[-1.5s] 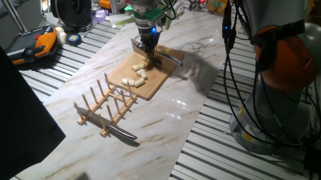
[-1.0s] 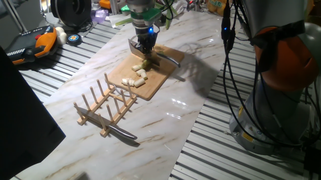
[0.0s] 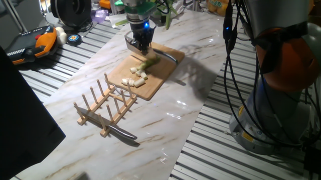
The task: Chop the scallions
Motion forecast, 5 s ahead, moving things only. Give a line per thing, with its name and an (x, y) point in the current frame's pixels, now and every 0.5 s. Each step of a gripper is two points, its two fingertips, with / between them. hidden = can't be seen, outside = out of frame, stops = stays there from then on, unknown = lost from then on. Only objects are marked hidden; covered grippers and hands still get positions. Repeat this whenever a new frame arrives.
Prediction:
steel cleaver: (146, 50) (146, 52) (146, 55) (146, 57) (147, 58) (148, 58) (149, 57) (151, 53) (152, 52) (152, 53) (152, 55)
gripper: (146, 54)/(147, 53) (144, 57)/(145, 57) (146, 59)/(146, 59) (147, 62)/(147, 62) (147, 63)/(147, 63) (149, 63)/(149, 62) (149, 61)/(150, 60) (151, 55)/(151, 55) (153, 55)/(153, 54) (153, 57)/(153, 56) (152, 59)/(153, 59)

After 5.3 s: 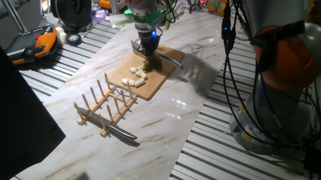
steel cleaver: (152, 55) (152, 55) (154, 53) (156, 51) (158, 48) (157, 49) (156, 50) (155, 52) (157, 53) stops
gripper: (153, 60)/(153, 60) (153, 59)/(154, 59) (149, 62)/(150, 61) (149, 57)/(150, 57) (158, 51)/(158, 51) (159, 53)/(159, 53) (157, 54)/(157, 53) (156, 57)/(156, 56) (159, 58)/(159, 57) stops

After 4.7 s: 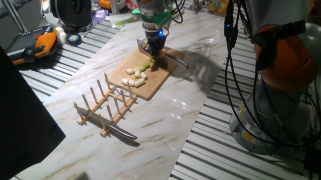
steel cleaver: (157, 55) (157, 55) (156, 56) (155, 56) (155, 55) (154, 54) (154, 55) (153, 57) stops
gripper: (159, 60)/(159, 60) (159, 58)/(160, 58) (157, 60)/(157, 59) (156, 60)/(156, 60) (152, 57)/(155, 56) (152, 55)/(152, 55) (154, 59)/(154, 58) (152, 61)/(152, 60) (151, 61)/(152, 60) (152, 57)/(152, 57) (150, 58)/(151, 57)

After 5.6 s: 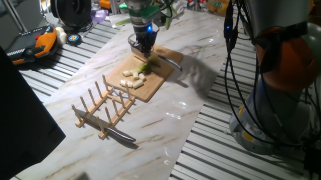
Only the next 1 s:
steel cleaver: (150, 56) (152, 51) (153, 49)
gripper: (148, 57)/(149, 57) (150, 51)/(151, 50) (150, 50)/(151, 49)

